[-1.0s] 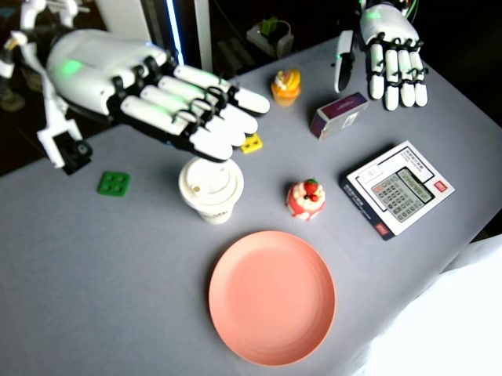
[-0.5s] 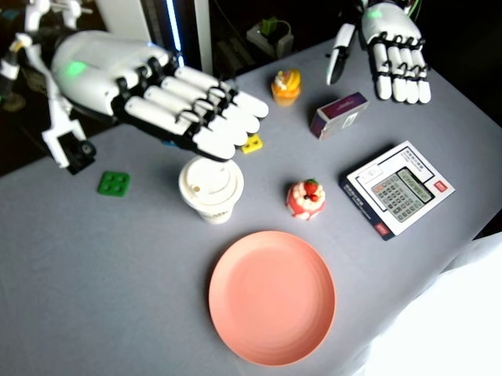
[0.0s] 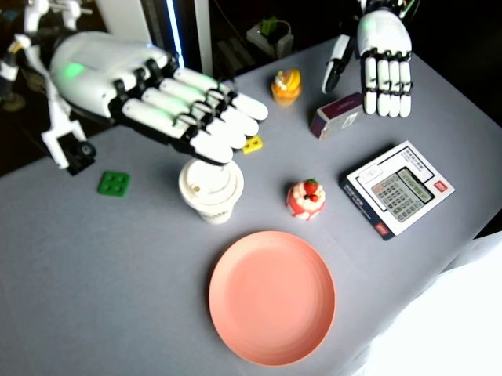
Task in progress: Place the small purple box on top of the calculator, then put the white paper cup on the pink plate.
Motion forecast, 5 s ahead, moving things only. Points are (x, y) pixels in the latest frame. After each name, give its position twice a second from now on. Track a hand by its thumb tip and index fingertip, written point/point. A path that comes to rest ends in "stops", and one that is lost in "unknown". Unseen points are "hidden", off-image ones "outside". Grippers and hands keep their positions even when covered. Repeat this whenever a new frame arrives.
small purple box: (339, 116) (339, 116) (361, 125) (383, 135) (405, 144) (407, 154) (410, 164) (411, 168) stops
left robot hand: (195, 114)/(264, 114) (195, 116)/(264, 117) (193, 116)/(263, 118) (192, 117)/(262, 119) (191, 117)/(260, 121) (191, 118)/(259, 121) (190, 119)/(258, 121) (198, 132)/(262, 139) (211, 153)/(269, 170) (214, 169)/(264, 196) (219, 168)/(261, 192)
right robot hand: (325, 91)/(369, 111) (321, 107)/(349, 136) (343, 120)/(376, 142) (365, 133)/(404, 147) (387, 146)/(431, 152) (381, 143)/(440, 158) (375, 141)/(449, 164) (368, 128)/(440, 147) (361, 107)/(418, 114) (358, 92)/(410, 91) (365, 89)/(420, 87)

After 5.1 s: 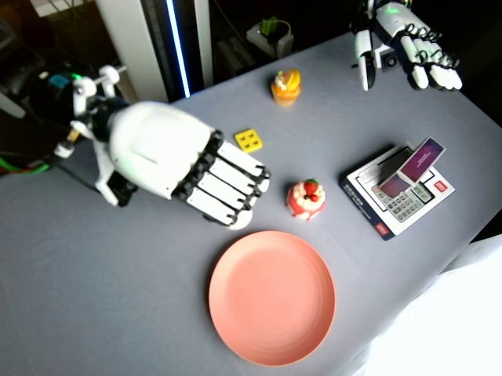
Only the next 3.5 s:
white paper cup: (224, 192) hidden hidden (258, 280) (262, 277) stops
left robot hand: (220, 167)/(261, 190) (272, 210)/(320, 234) (270, 229)/(320, 280) (268, 248)/(321, 326) (276, 244)/(337, 322) (287, 222)/(357, 296) (298, 181)/(386, 223) (302, 153)/(403, 163)

